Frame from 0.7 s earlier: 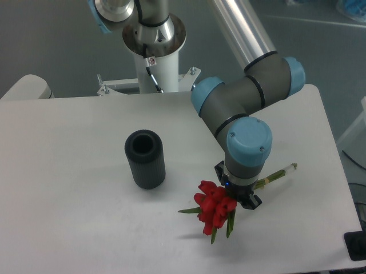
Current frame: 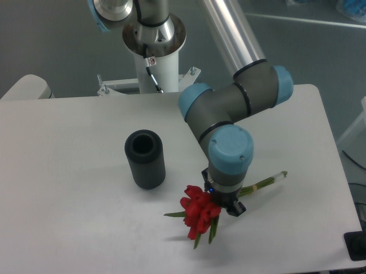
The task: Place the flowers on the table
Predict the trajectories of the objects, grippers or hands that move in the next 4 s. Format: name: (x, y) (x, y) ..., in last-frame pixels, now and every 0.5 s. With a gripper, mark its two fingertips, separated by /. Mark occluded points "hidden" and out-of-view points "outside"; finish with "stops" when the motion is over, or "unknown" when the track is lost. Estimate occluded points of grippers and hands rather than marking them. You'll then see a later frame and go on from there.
bouquet of red tulips: (214, 207) (177, 210) (139, 214) (114, 213) (107, 218) (111, 229) (113, 236) stops
gripper: (221, 204)/(220, 203) (190, 212)/(190, 211) (147, 215)/(147, 214) (121, 210)/(121, 209) (113, 224)/(107, 206) (112, 230)/(102, 200) (137, 237)/(122, 207) (176, 241)/(154, 214) (223, 227)/(199, 200)

